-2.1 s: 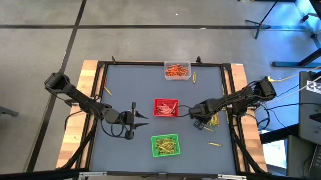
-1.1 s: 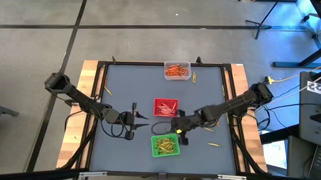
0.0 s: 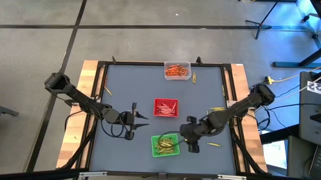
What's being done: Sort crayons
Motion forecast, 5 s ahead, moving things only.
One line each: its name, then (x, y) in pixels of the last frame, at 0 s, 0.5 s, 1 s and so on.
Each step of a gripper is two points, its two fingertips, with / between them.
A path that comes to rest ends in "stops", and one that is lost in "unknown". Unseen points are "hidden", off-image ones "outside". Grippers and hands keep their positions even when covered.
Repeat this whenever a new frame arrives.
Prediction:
yellow crayon: (214, 145) hidden hidden hidden hidden hidden (167, 147) stops
robot's right gripper: (184, 141)/(183, 135) (205, 142)/(207, 136) (212, 146)/(213, 141) (213, 144)/(213, 143) (196, 142)/(196, 141) (170, 141)/(170, 140) (167, 146)/(166, 143) (177, 141)/(177, 137) (197, 130)/(198, 126) (207, 130)/(208, 126) (207, 131)/(208, 128)

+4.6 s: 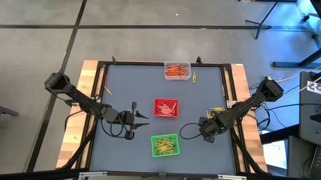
robot's right gripper: (207, 131)/(208, 127) (207, 130)/(207, 129) (195, 132)/(195, 131) (175, 137)/(175, 136) (167, 142)/(167, 141) (169, 144)/(168, 139) (189, 129)/(189, 123) (204, 118)/(207, 114) (205, 117)/(208, 115) (204, 118)/(207, 116) (203, 116)/(204, 115)

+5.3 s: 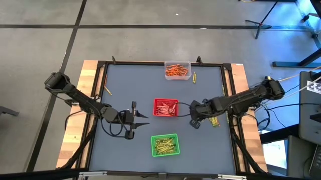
yellow crayon: hidden (176, 125) (167, 137) (164, 144) stops
yellow crayon: hidden (201, 115) (201, 115) (201, 115) hidden hidden hidden hidden hidden hidden (167, 139)
robot's right gripper: (195, 116)/(195, 116) (178, 125)/(178, 124) (167, 143)/(167, 142) (169, 143)/(168, 138) (189, 123)/(191, 118) (203, 116)/(206, 113) (197, 118)/(200, 115) (197, 118)/(200, 115) (194, 117)/(195, 116) (176, 126)/(176, 125) (168, 140)/(167, 140)

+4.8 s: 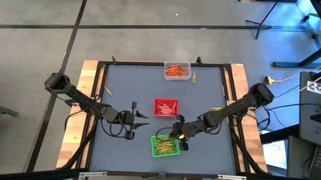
yellow crayon: (169, 137) (164, 143) stops
yellow crayon: hidden hidden hidden hidden hidden hidden hidden hidden hidden (172, 133) (168, 141)
robot's right gripper: (170, 136)/(169, 135) (168, 142)/(168, 142) (173, 144)/(172, 138) (193, 127)/(194, 122) (205, 123)/(208, 119) (205, 124)/(208, 121) (205, 123)/(208, 120) (205, 123)/(207, 121) (199, 121)/(199, 120) (176, 130)/(176, 129) (170, 143)/(169, 142)

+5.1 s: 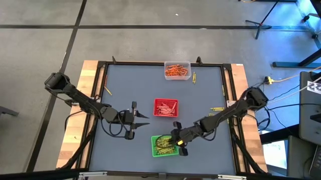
yellow crayon: (215, 120) hidden hidden hidden hidden hidden hidden (182, 125) (175, 130) (170, 139) (167, 145)
robot's right gripper: (169, 144)/(168, 143) (172, 144)/(172, 138) (189, 129)/(190, 123) (203, 123)/(206, 119) (206, 122)/(210, 120) (206, 122)/(210, 120) (208, 122)/(208, 121) (194, 123)/(194, 123) (174, 132)/(174, 131) (168, 143)/(168, 142) (172, 144)/(171, 138)

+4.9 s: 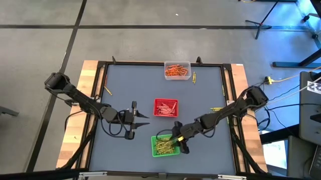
robot's right gripper: (170, 146)/(169, 140) (183, 133)/(183, 128) (202, 121)/(205, 117) (208, 120)/(211, 117) (206, 121)/(210, 117) (206, 121)/(209, 118) (205, 119)/(205, 118) (197, 121)/(197, 121) (183, 130)/(183, 130) (171, 141)/(171, 140) (167, 142)/(167, 141)

